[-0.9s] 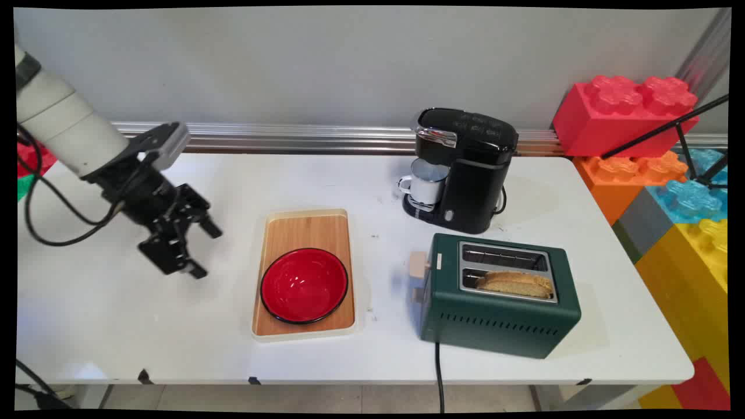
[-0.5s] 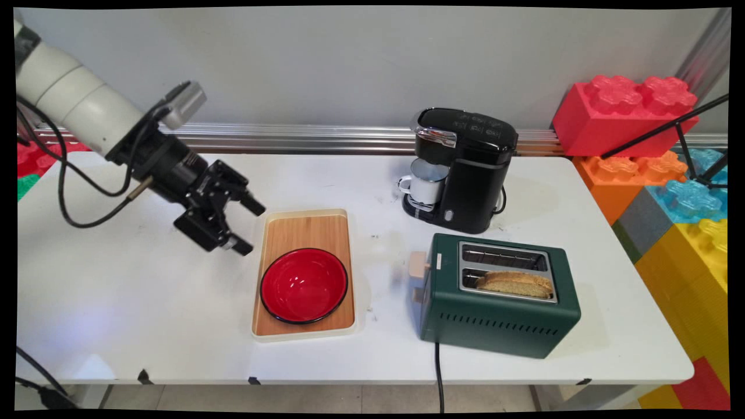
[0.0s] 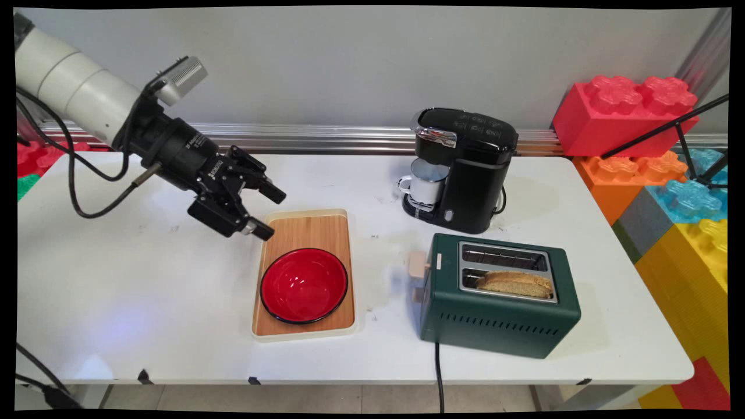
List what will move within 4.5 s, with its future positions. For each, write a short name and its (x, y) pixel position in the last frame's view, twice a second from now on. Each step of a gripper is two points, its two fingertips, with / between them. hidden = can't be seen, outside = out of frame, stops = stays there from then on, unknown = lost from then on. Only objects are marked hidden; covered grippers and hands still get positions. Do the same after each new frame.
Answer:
black robot gripper: (283, 199)/(271, 234) (293, 211)/(289, 219) (313, 210)/(310, 216) (346, 222)/(343, 228) (384, 239)/(380, 245) (403, 247)/(399, 252) (416, 251)/(412, 257) (422, 255)/(419, 261) (423, 262)/(419, 268) (421, 270)/(417, 275)

